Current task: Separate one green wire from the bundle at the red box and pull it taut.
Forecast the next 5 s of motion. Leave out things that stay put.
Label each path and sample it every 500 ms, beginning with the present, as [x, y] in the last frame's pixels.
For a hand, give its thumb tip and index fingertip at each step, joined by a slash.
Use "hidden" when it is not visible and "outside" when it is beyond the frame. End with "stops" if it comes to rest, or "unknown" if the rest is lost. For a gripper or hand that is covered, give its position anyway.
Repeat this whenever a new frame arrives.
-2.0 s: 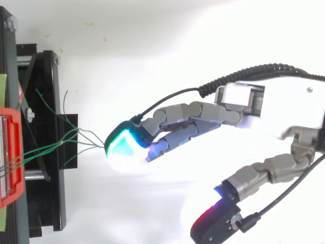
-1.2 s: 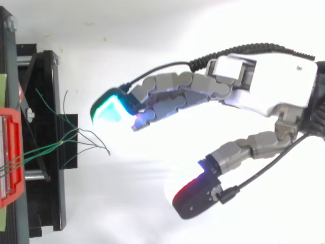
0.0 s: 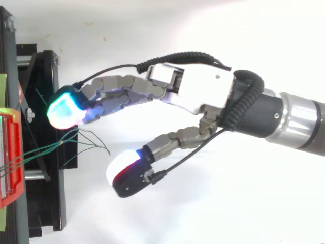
green wire bundle: [60, 142] [60, 148] [60, 154] [60, 156] [61, 155] [64, 160] [68, 165] [71, 170] [75, 172] [77, 174] [80, 176]
five-fingered robot hand: [112, 185]/[55, 124] [103, 190]/[54, 139] [94, 196]/[53, 155] [88, 195]/[55, 160] [85, 191]/[58, 158] [84, 194]/[60, 165] [83, 197]/[62, 171] [81, 199]/[64, 178] [78, 197]/[66, 184] [77, 196]/[68, 186] [83, 203]/[72, 187]

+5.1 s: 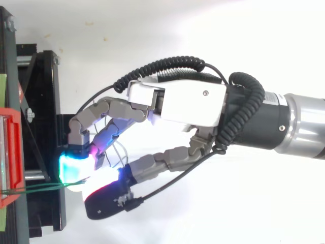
green wire bundle: [81, 176] [83, 176] [84, 175] [86, 174] [86, 174] [86, 174] [86, 175] [88, 181] [90, 186] [96, 189] [106, 194]
five-fingered robot hand: [85, 204]/[73, 188] [83, 207]/[73, 188] [84, 205]/[76, 187] [84, 202]/[78, 185] [84, 200]/[79, 184] [83, 199]/[79, 184] [82, 199]/[78, 184] [85, 205]/[78, 186] [89, 211]/[78, 186] [90, 212]/[77, 189] [94, 217]/[78, 196]

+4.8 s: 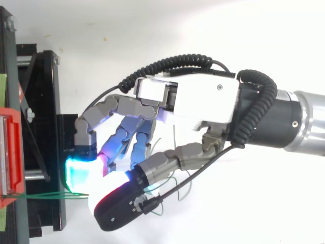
green wire bundle: [106, 194] [108, 195] [105, 193] [104, 193] [104, 193] [102, 188] [100, 176] [98, 164] [95, 149] [93, 134] [92, 125]
five-fingered robot hand: [94, 216]/[78, 194] [93, 219]/[77, 198] [93, 220]/[77, 198] [92, 222]/[77, 200] [92, 226]/[78, 204] [81, 224]/[73, 204] [77, 215]/[73, 199] [75, 205]/[73, 192] [74, 184]/[74, 177] [73, 160]/[74, 159] [67, 153]/[68, 151]

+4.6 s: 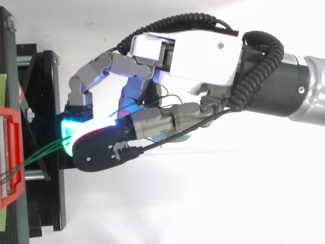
green wire bundle: [92, 131] [92, 124] [92, 116] [92, 122] [93, 142] [93, 157] [92, 162] [90, 161] [88, 159] [86, 159] [86, 161]
five-fingered robot hand: [73, 155]/[74, 156] [65, 152]/[67, 150] [58, 149]/[59, 145] [60, 160]/[61, 150] [72, 188]/[67, 168] [74, 207]/[68, 184] [68, 204]/[68, 189] [66, 203]/[68, 188] [65, 202]/[67, 187] [63, 201]/[67, 187] [59, 199]/[67, 188]

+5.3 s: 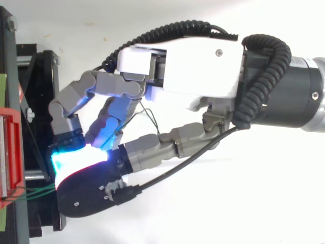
green wire bundle: [85, 163] [89, 168] [93, 171] [96, 165] [100, 164] [98, 171] [97, 188] [97, 197] stops
five-fingered robot hand: [57, 198]/[68, 189] [75, 198]/[82, 185] [95, 193]/[100, 177] [125, 171]/[131, 158] [132, 164]/[139, 156] [134, 166]/[140, 160] [128, 176]/[131, 171] [123, 182]/[125, 176] stops

